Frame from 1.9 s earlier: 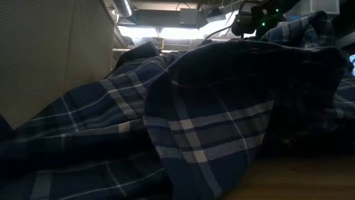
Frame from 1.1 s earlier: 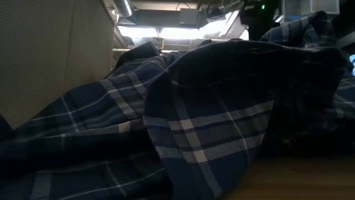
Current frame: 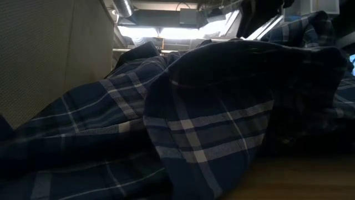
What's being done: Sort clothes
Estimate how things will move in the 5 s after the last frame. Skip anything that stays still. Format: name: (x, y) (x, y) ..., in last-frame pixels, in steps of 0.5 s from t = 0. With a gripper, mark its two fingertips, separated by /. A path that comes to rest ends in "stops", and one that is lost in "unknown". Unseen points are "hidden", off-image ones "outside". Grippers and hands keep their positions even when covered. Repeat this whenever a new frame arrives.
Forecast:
small dark garment: hidden hidden (234, 47) (242, 37) (244, 41) hidden hidden hidden hidden hidden hidden
right gripper: (238, 37)/(246, 38) (234, 53)/(245, 54) (240, 38)/(246, 39) (248, 18)/(252, 18) (248, 20)/(253, 21) (253, 43)/(258, 44) (264, 66)/(271, 67) (260, 56)/(272, 59) (260, 34)/(270, 36) (263, 8)/(268, 8) (255, 5)/(267, 11)

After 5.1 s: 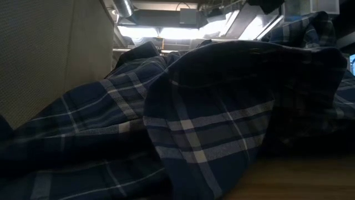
blue plaid shirt: (189, 114) (189, 114) (184, 117) (176, 125) (173, 134) (174, 134) (180, 114) (228, 72) (260, 56) (282, 57) (303, 58)
right gripper: (253, 5)/(267, 13) (258, 56)/(275, 60) (247, 75)/(272, 81) (231, 99)/(266, 106) (225, 122)/(258, 128) (232, 125)/(244, 128) (239, 75)/(250, 78) outside outside outside (261, 22)/(269, 24)

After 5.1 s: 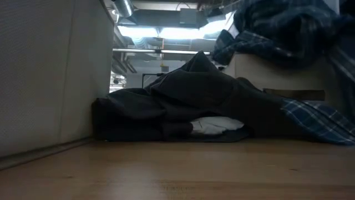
blue plaid shirt: (308, 58) (313, 69) (318, 74) (318, 76) (318, 77) (318, 77) (318, 77) (318, 77) (319, 81) (319, 90) (316, 79)
right gripper: (261, 22)/(269, 24) (258, 51)/(266, 53) (262, 75)/(269, 76) (261, 77)/(271, 78) (256, 64)/(267, 65) (267, 39)/(280, 39) (296, 19)/(310, 25) (306, 42)/(325, 50) (309, 77)/(326, 82) (313, 97)/(322, 99) (313, 72)/(322, 74)

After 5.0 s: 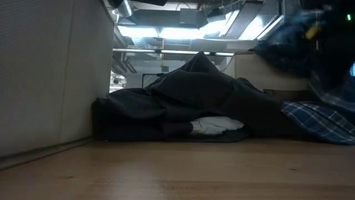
blue plaid shirt: (316, 79) (294, 56) (282, 32) (282, 40) (283, 58) (283, 75) (283, 75) (283, 75) (283, 76) stops
right gripper: (313, 72)/(322, 74) (273, 3)/(280, 3) outside outside (261, 36)/(267, 37) (262, 69)/(268, 71) (256, 65)/(268, 67) (250, 45)/(259, 45) (261, 43)/(271, 43) (265, 52)/(274, 53) (269, 33)/(285, 37)

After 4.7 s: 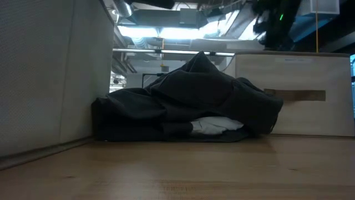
dark gray trousers: (187, 108) (187, 108) (187, 108) (187, 108) (187, 108) (188, 113) (189, 113) (192, 109) (192, 98) (190, 97) (188, 96)
left gripper: (171, 8)/(174, 3) outside outside (164, 27)/(166, 20) (159, 26)/(160, 20) (159, 28)/(160, 22) (158, 27)/(160, 21) (159, 27)/(160, 21) (169, 15)/(171, 4) (181, 23)/(182, 8) (188, 27)/(183, 16)
right gripper: (266, 56)/(275, 57) (270, 19)/(292, 25) (248, 29)/(262, 34) (223, 49)/(227, 51) (211, 61)/(222, 63) (214, 106)/(236, 116) (221, 110)/(229, 114) (229, 100)/(235, 103) (223, 68)/(229, 71) (217, 63)/(222, 66) (209, 59)/(215, 63)

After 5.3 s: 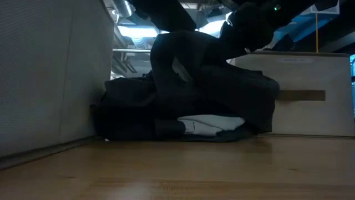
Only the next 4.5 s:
dark gray trousers: (186, 96) (184, 94) (181, 93) (180, 91) (183, 97) (179, 90) (179, 83) (182, 82) (182, 81) (188, 80)
left gripper: (194, 30)/(183, 29) (190, 34)/(180, 32) (186, 38)/(176, 36) (187, 24)/(179, 23) (186, 22)/(188, 16) (193, 24)/(185, 23) (186, 15)/(177, 13) (186, 13)/(177, 11) (184, 12)/(176, 11) (190, 11)/(182, 10)
right gripper: (205, 57)/(211, 60) (197, 46)/(202, 50) (190, 36)/(194, 40) (190, 34)/(194, 38) (189, 52)/(193, 56) (186, 34)/(191, 38) (182, 11)/(188, 14) (185, 6)/(192, 8) (191, 11)/(197, 14) (196, 7)/(202, 10)

